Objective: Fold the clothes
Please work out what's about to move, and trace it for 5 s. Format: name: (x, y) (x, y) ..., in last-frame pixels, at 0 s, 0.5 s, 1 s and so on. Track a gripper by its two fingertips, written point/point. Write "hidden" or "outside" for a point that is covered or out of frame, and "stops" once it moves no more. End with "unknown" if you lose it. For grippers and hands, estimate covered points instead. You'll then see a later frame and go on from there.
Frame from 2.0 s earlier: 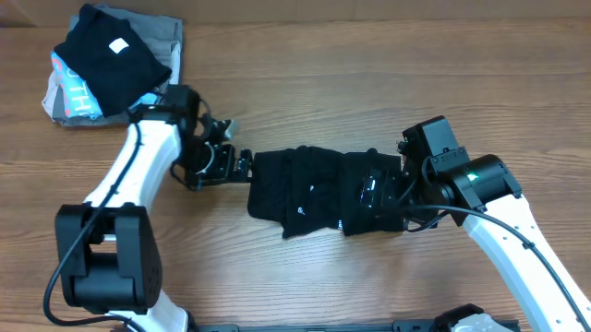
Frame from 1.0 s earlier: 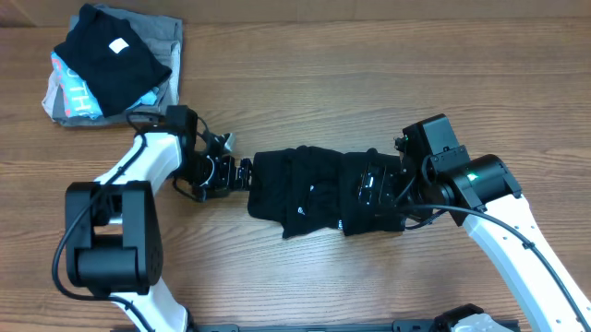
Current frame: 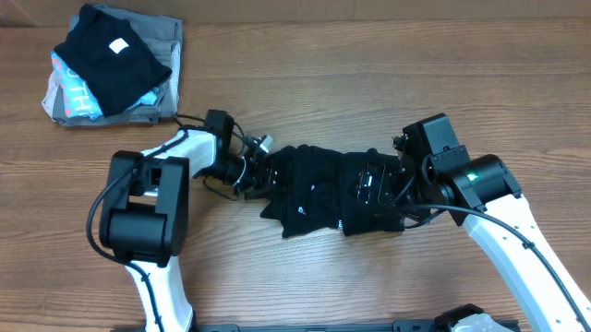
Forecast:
black garment: (331, 189) (324, 193) (268, 188) (266, 186) (266, 185) (274, 190) (281, 192) (289, 192) (291, 192) stops
robot's left gripper: (280, 194)/(293, 188) (272, 198)/(272, 198) (218, 185)/(219, 185) (227, 168)/(228, 168) (244, 176)/(246, 176) (280, 176)/(287, 176) (285, 177)/(291, 177) (289, 177)/(293, 177) (294, 182)/(299, 183) (300, 192)/(307, 193) (302, 193)/(313, 197)
robot's right gripper: (352, 194)/(393, 207) (352, 194)/(393, 208) (350, 188)/(389, 200) (316, 201)/(324, 202) (281, 204)/(287, 206) (278, 205)/(283, 207) (299, 203)/(306, 208) (325, 185)/(346, 195) (347, 188)/(367, 200) (370, 190)/(392, 203) (371, 190)/(395, 205)

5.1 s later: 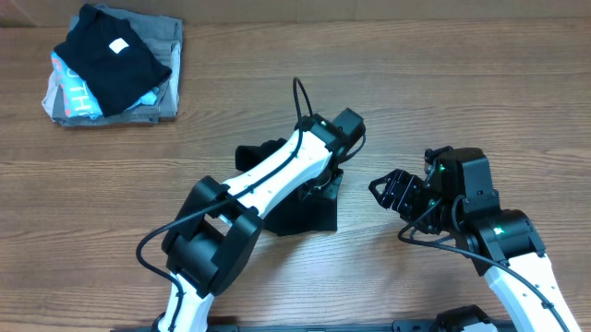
black garment: (295, 189) (303, 187) (305, 185) (303, 184) (303, 184) (303, 184) (303, 183) (296, 182) (284, 181) (273, 180) (270, 179)
robot's left gripper: (305, 191)/(316, 195) (316, 169)/(335, 174) (319, 167)/(340, 172) (213, 141)/(232, 134) (224, 160)/(240, 152) (245, 156)/(257, 148) (256, 149)/(258, 147) (256, 145)/(256, 145) (239, 132)/(239, 132) (259, 133)/(265, 132) (212, 141)/(227, 133)
robot's right gripper: (371, 190)/(395, 205) (372, 190)/(396, 205) (372, 189)/(396, 205) (333, 184)/(359, 190) (303, 184)/(334, 189) (306, 189)/(337, 194) (306, 189)/(337, 194) (321, 192)/(353, 200) (325, 182)/(352, 191) (298, 185)/(321, 192) (301, 189)/(325, 196)

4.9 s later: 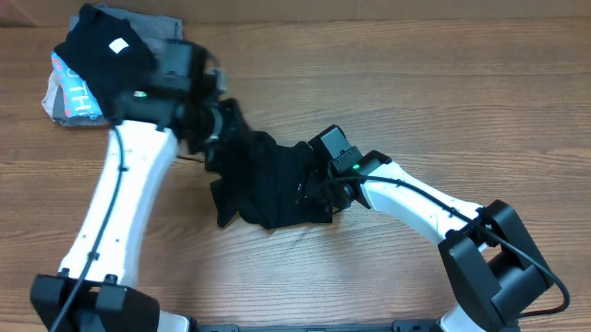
black garment: (270, 179) (271, 181) (271, 181) (263, 181) (255, 183) (249, 186) stops
robot's left gripper: (238, 137)/(252, 131) (218, 155)/(232, 152) (257, 190)/(257, 190) (240, 197)/(240, 197) (208, 203)/(208, 203) (194, 195)/(194, 195) (261, 175)/(261, 175) (267, 186)/(268, 186) (238, 183)/(239, 183) (183, 187)/(183, 187) (210, 166)/(210, 166)
robot's right gripper: (300, 189)/(323, 196) (308, 188)/(332, 195) (310, 180)/(335, 187) (301, 179)/(326, 186) (286, 181)/(311, 186) (276, 191)/(301, 194) (316, 183)/(329, 188) stops

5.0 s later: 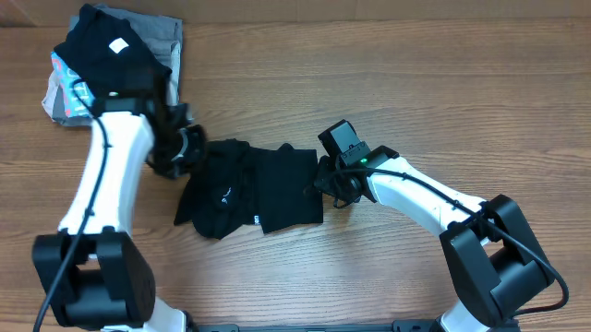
robot's left gripper: (210, 166)/(210, 166) (249, 186)/(249, 185) (216, 187)/(216, 187) (193, 197)/(193, 197) (176, 188)/(188, 179) stops
robot's right gripper: (316, 183)/(331, 188) (317, 183)/(332, 189) (317, 183)/(332, 189) (315, 188)/(332, 192) (255, 193)/(286, 190) (255, 202)/(284, 197) (247, 212)/(276, 204) (257, 206)/(275, 202) (249, 200)/(274, 195) (262, 192)/(276, 191) (273, 191)/(274, 190)

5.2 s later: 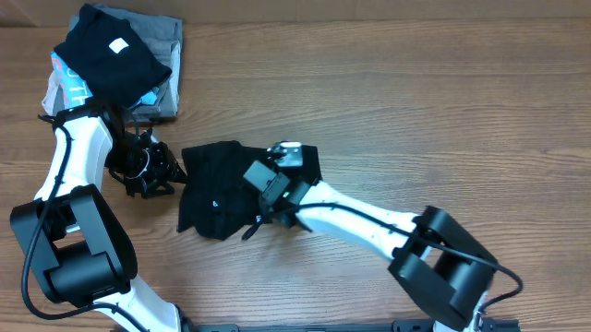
black garment: (248, 187) (286, 183) (321, 179) (321, 179) (321, 179) (321, 179) (321, 179) (325, 178) (331, 177) (350, 176) (354, 176)
robot's left gripper: (176, 191)/(189, 181) (176, 191)/(189, 181) (176, 191)/(189, 181) (176, 190)/(189, 180) (176, 191)/(189, 181) (176, 191)/(189, 181) (176, 191)/(189, 181) (176, 191)/(189, 181) (176, 191)/(189, 181) (177, 190)/(188, 182) (230, 167)/(230, 167)
robot's right gripper: (289, 187)/(290, 187) (359, 163)/(360, 163) (402, 165)/(434, 179) (371, 149)/(407, 158) (349, 175)/(378, 176) (352, 179)/(374, 179) (366, 177)/(371, 177) (403, 164)/(406, 164) (452, 164)/(454, 165) (475, 165)/(505, 183) (461, 135)/(466, 139)

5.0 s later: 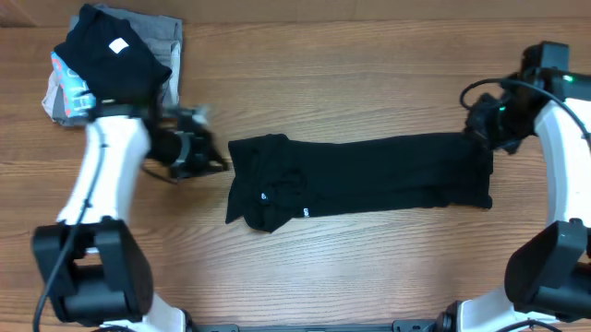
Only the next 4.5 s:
black garment: (354, 176) (354, 176) (350, 176) (322, 177) (294, 179) (284, 180) stops
robot's left gripper: (230, 167)/(230, 167) (292, 187)/(293, 187) (285, 200)/(285, 200) (240, 198)/(240, 198) (208, 203)/(208, 203) (191, 198)/(204, 190) stops
robot's right gripper: (461, 135)/(466, 139) (436, 165)/(436, 165) (436, 181)/(436, 182) (440, 190)/(441, 190) (448, 191)/(448, 191) (421, 146)/(437, 158) (383, 153)/(396, 159) (382, 155)/(391, 159) (400, 165)/(400, 165) (418, 173)/(419, 173)

